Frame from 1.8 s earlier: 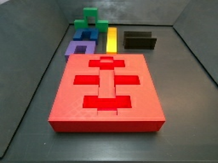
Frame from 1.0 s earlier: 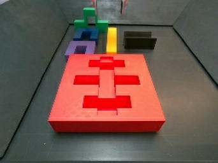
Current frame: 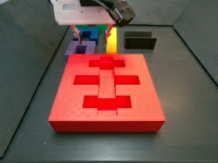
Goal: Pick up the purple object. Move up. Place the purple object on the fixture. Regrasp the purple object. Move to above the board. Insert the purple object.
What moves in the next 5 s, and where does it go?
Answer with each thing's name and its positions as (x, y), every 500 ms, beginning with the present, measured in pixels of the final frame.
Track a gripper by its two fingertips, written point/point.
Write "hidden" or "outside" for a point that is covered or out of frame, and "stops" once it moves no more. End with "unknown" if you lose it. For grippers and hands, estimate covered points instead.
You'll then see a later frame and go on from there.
purple U-shaped block: (80, 51) (80, 51) (80, 51) (80, 51) (79, 51) (78, 50) (78, 50) (78, 48) (77, 43) (80, 37) (86, 30)
gripper: (105, 43)/(81, 44) (100, 53)/(76, 54) (98, 56)/(75, 56) (99, 57)/(76, 57) (98, 58)/(76, 57) (92, 58)/(82, 58) (92, 58)/(82, 57) (91, 57)/(81, 57) (91, 56)/(81, 55) (90, 44)/(80, 43) (104, 33)/(93, 33)

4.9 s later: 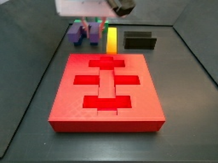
purple U-shaped block: (84, 32) (96, 22) (109, 12) (121, 1) (126, 6) (131, 14) (135, 21) (139, 27) (142, 31) (142, 33) (141, 35)
gripper: (100, 37)/(89, 37) (118, 20)/(106, 20) (131, 1)/(118, 2) outside (142, 0)/(131, 1) (146, 8)/(135, 9) (151, 16)/(140, 16) (155, 23)/(144, 24) (158, 27)/(147, 28) (157, 28)/(146, 29) (164, 27)/(142, 30)

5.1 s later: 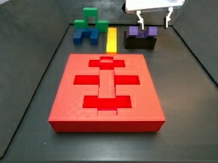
gripper: (165, 28)/(143, 30) (165, 28)/(143, 30) (164, 31)/(142, 31) (165, 31)/(143, 30) (165, 30)/(143, 28) (168, 30)/(146, 27) (165, 31)/(143, 28) (165, 32)/(143, 31) (164, 32)/(142, 33) (164, 32)/(142, 33) (158, 32)/(149, 32)

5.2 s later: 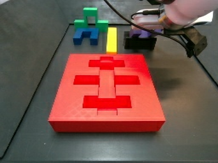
purple U-shaped block: (145, 32) (144, 30) (146, 23) (149, 15) hidden hidden hidden (84, 1) (89, 11) (98, 50) (103, 74)
gripper: (160, 31)/(150, 31) (160, 27)/(150, 27) (159, 28)/(149, 28) outside outside outside outside outside outside (135, 31)/(110, 31) (134, 61)/(112, 61)

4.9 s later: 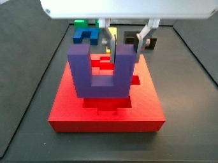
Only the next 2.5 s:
purple U-shaped block: (102, 72) (107, 82) (114, 83) (112, 83) (109, 85) (108, 91)
gripper: (134, 59)/(112, 59) (138, 69)/(116, 69) (144, 71)/(123, 71) (141, 71)/(121, 72) (138, 73)/(118, 73) (136, 79)/(117, 79)

